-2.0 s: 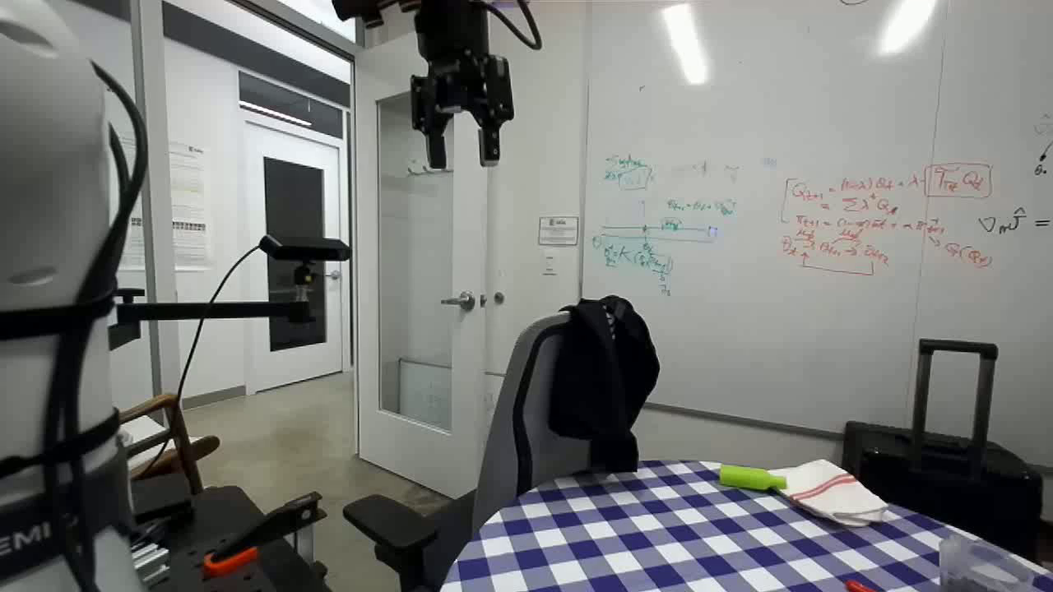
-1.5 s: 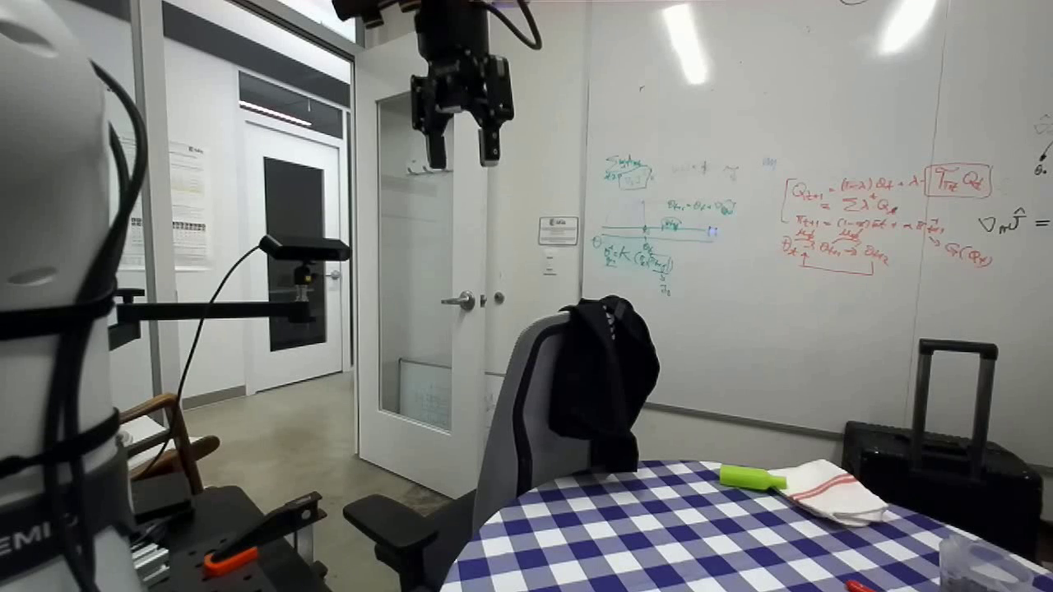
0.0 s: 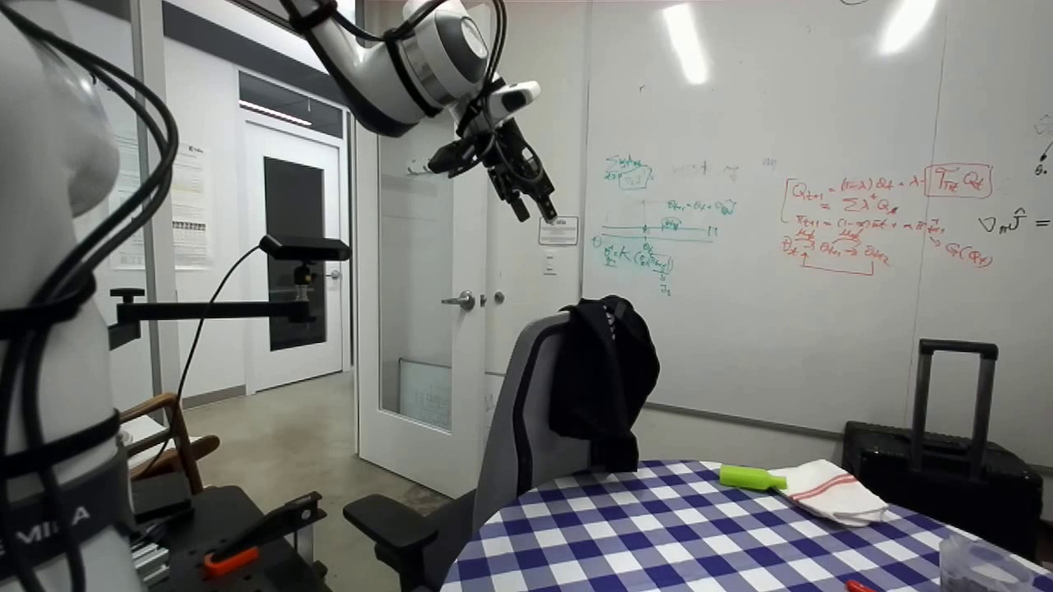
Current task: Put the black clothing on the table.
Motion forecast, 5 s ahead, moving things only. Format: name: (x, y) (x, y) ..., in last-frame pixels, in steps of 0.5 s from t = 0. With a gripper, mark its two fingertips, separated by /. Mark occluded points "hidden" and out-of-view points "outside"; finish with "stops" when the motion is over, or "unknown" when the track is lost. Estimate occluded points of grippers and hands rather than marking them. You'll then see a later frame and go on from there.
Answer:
black clothing: (604, 378) (604, 378) (604, 378) (604, 378) (604, 378) (604, 378) (603, 377) (606, 371) (629, 354) (674, 358) (704, 375)
gripper: (551, 220)/(525, 219) (561, 240)/(537, 237) (571, 259)/(550, 254) (576, 295)/(559, 289) (587, 304)/(572, 297) (606, 310)/(596, 306) (605, 308)/(599, 305) (609, 297)/(608, 297) (629, 282)/(628, 281) (683, 271)/(682, 270) (710, 285)/(709, 285)

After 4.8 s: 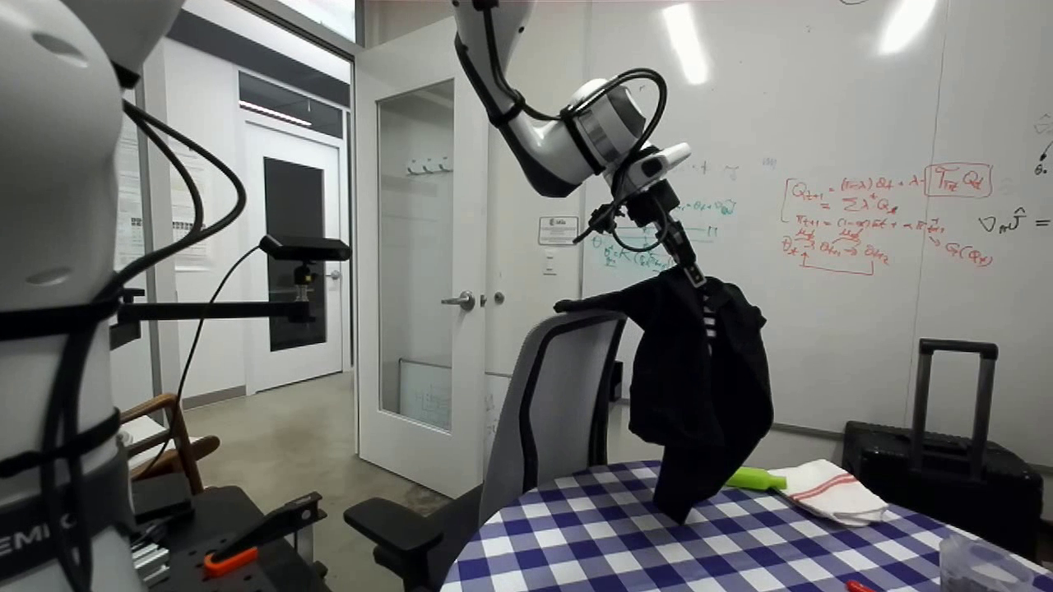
black clothing: (698, 380) (715, 368) (725, 358) (707, 356) (645, 386) (622, 435) (626, 486) (633, 508) (640, 530) (643, 539) (643, 539)
gripper: (701, 283)/(699, 283) (724, 272)/(723, 271) (730, 248)/(730, 248) (711, 247)/(710, 246) (646, 286)/(646, 284) (639, 361)/(640, 359) (664, 435)/(665, 433) (693, 493)/(695, 484) (682, 508)/(689, 482) (647, 409)/(650, 383) (623, 306)/(609, 296)

